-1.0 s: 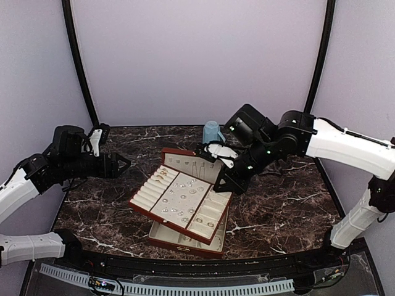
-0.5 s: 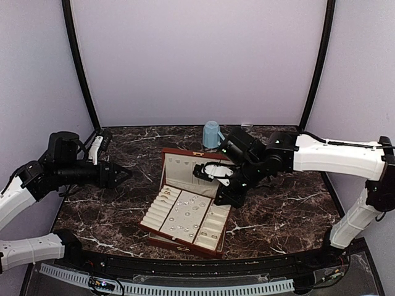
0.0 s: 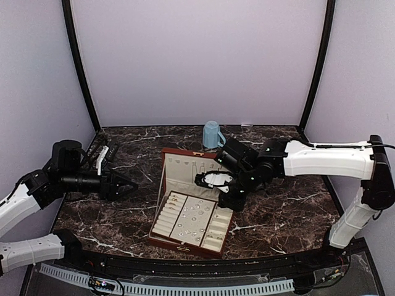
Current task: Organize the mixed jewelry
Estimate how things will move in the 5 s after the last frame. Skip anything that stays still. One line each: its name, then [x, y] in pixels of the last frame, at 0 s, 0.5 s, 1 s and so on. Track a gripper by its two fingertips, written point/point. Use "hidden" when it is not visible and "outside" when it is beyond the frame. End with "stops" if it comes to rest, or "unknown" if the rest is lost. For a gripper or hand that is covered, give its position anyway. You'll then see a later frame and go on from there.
brown leather jewelry box: [193, 204] [193, 204] [193, 204] [193, 204] [193, 204] [193, 204] [193, 204] [193, 204] [193, 204] [192, 205] [188, 222]
robot's left gripper: [131, 180]/[138, 187] [133, 182]/[138, 190] [135, 184]/[140, 191] [136, 185]/[141, 192] [136, 185]/[141, 192] [136, 185]/[141, 192] [136, 185]/[141, 192] [133, 174]/[143, 180] [161, 138]/[171, 138] [174, 148]/[182, 149] [158, 161]/[157, 167]
robot's right gripper: [220, 205]/[221, 204] [220, 203]/[221, 202] [215, 203]/[215, 202] [215, 204]/[215, 202] [214, 206]/[214, 205] [213, 207]/[214, 205] [216, 208]/[217, 202] [214, 193]/[222, 178] [223, 148]/[239, 140] [218, 164]/[230, 158] [212, 199]/[215, 190]

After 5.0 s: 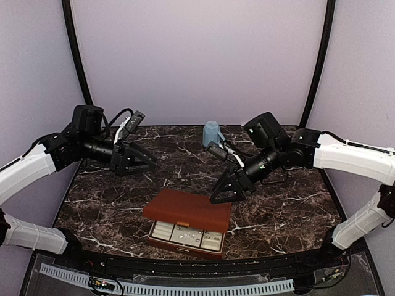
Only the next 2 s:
robot's left gripper: [156, 161]/[155, 167] [163, 212]/[167, 217] [168, 229]/[172, 231] [158, 181]/[176, 186] [104, 154]/[123, 151]
robot's right gripper: [212, 200]/[214, 191] [206, 217]/[211, 211] [203, 242]/[207, 238] [203, 201]/[218, 194] [273, 154]/[292, 158]

